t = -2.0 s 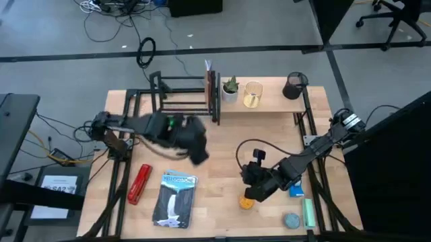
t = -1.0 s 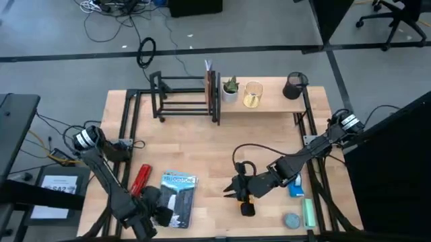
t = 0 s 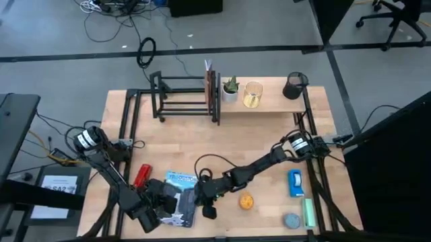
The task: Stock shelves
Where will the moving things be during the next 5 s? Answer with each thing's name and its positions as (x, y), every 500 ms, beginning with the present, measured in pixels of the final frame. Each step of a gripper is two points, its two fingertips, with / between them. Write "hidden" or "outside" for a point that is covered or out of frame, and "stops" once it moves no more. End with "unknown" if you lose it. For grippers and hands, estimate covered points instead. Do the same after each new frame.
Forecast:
Yellowstone book: (177, 199) (180, 200) (183, 201) (186, 202) (186, 181) (190, 150) (190, 107) (186, 79) (196, 76) (201, 80) (203, 82)
left gripper: (172, 203)/(166, 208) (176, 204)/(171, 208) (180, 205)/(175, 209) (184, 206)/(179, 210) (183, 185)/(183, 188) (185, 155)/(187, 159) (186, 114)/(189, 116) (185, 86)/(189, 87) (195, 78)/(199, 79) (199, 79)/(203, 80) (201, 80)/(205, 82)
right gripper: (194, 199)/(195, 204) (196, 199)/(197, 203) (199, 199)/(200, 203) (201, 198)/(202, 203) (207, 192)/(208, 197) (214, 188)/(215, 192) (225, 183)/(226, 186) (244, 164)/(245, 166) (256, 130)/(256, 132) (250, 114)/(251, 116) (249, 114)/(249, 116)

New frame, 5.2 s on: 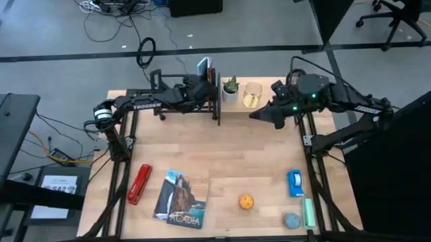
left gripper: (201, 81)/(205, 82) (199, 80)/(207, 82) (200, 80)/(210, 83) (203, 81)/(212, 83) (202, 85)/(211, 88) (197, 121)/(200, 126) (193, 158)/(189, 163) (188, 174)/(182, 180) (183, 178)/(177, 182) (181, 182)/(175, 185) (189, 186)/(183, 189)
right gripper: (249, 115)/(249, 117) (249, 117)/(250, 119) (249, 118)/(250, 120) (249, 116)/(249, 118) (249, 118)/(249, 120) (249, 129)/(250, 131) (250, 139)/(251, 141) (239, 153)/(240, 155) (220, 170)/(221, 172) (202, 184)/(204, 186) (197, 185)/(199, 187)

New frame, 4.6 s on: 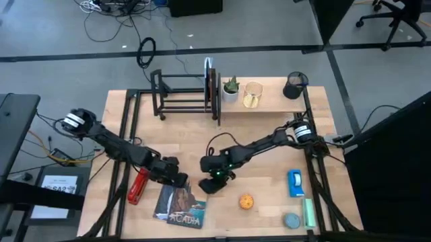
Acadia book: (188, 201) (197, 205) (197, 204) (197, 204) (204, 207) (206, 206) (202, 190) (198, 174) (194, 154) (186, 111) (182, 79)
Yellowstone book: (175, 197) (182, 200) (182, 200) (182, 200) (187, 208) (189, 204) stops
left gripper: (182, 183)/(176, 186) (191, 186)/(185, 190) (189, 188)/(184, 191) (189, 186)/(184, 190) (195, 195)/(189, 198) (199, 193)/(195, 196) (195, 181)/(192, 184) (191, 168)/(189, 172) (187, 151)/(186, 155) (185, 112)/(182, 114) (184, 81)/(180, 82)
right gripper: (200, 185)/(201, 187) (197, 186)/(198, 188) (199, 179)/(201, 181) (209, 186)/(211, 188) (207, 182)/(208, 184) (209, 184)/(210, 186) (214, 176)/(216, 178) (220, 169)/(221, 171) (227, 160)/(229, 162) (243, 145)/(244, 147) (255, 131)/(256, 133)

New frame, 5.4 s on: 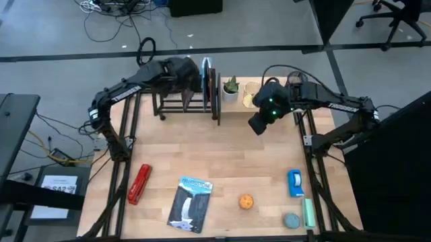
Acadia book: (187, 86) (193, 86) (196, 86) (199, 85) stops
left gripper: (190, 81)/(186, 81) (195, 79)/(191, 79) (198, 78)/(194, 78) (201, 76)/(196, 77) (204, 76)/(197, 76) (204, 72)/(195, 72) (201, 70)/(191, 71) (194, 116)/(185, 120) (187, 148)/(180, 152) (182, 172)/(175, 176) (177, 192)/(172, 195)
right gripper: (253, 124)/(254, 126) (251, 120)/(252, 122) (250, 120)/(252, 122) (250, 120)/(251, 122) (250, 120)/(251, 122) (250, 120)/(251, 122) (250, 120)/(251, 122) (244, 127)/(246, 129) (230, 149)/(232, 151) (214, 174)/(216, 176) (199, 194)/(200, 196)

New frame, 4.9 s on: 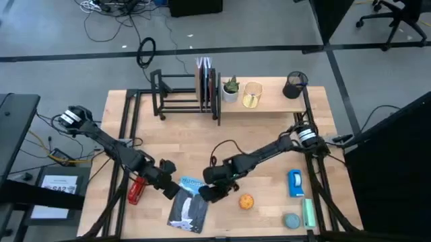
Yellowstone book: (190, 204) (187, 203) (192, 201) (197, 201) (201, 200) stops
left gripper: (177, 192)/(172, 196) (178, 191)/(173, 194) (184, 189)/(178, 192) (189, 188)/(184, 192) (191, 188)/(187, 192) (192, 188)/(187, 192) (192, 188)/(187, 192) (192, 187)/(187, 192) (192, 186)/(188, 190) (192, 189)/(187, 192) (192, 193)/(188, 196)
right gripper: (201, 194)/(203, 196) (196, 190)/(197, 192) (196, 187)/(197, 189) (197, 187)/(198, 189) (197, 187)/(199, 189) (197, 187)/(199, 189) (200, 188)/(202, 190) (211, 189)/(212, 191) (207, 188)/(208, 190) stops

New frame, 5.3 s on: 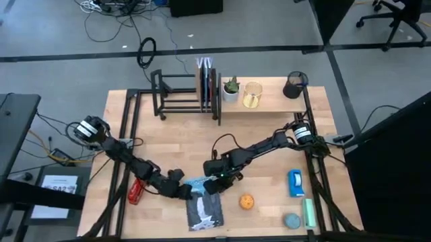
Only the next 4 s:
Yellowstone book: (203, 203) (205, 204) (203, 198) (202, 202) (201, 201) (199, 172) (186, 108) (176, 64) (181, 68)
left gripper: (193, 196)/(188, 199) (195, 198)/(190, 201) (204, 190)/(199, 194) (201, 196)/(196, 200) (197, 197)/(192, 201) (191, 175)/(189, 179) (177, 123)/(180, 126) (171, 78)/(175, 81) (179, 71)/(183, 72)
right gripper: (206, 187)/(207, 189) (207, 188)/(209, 190) (208, 188)/(209, 190) (207, 187)/(209, 189) (208, 185)/(209, 187) (219, 173)/(220, 175) (238, 147)/(239, 149) (245, 141)/(246, 143) (246, 139)/(247, 141)

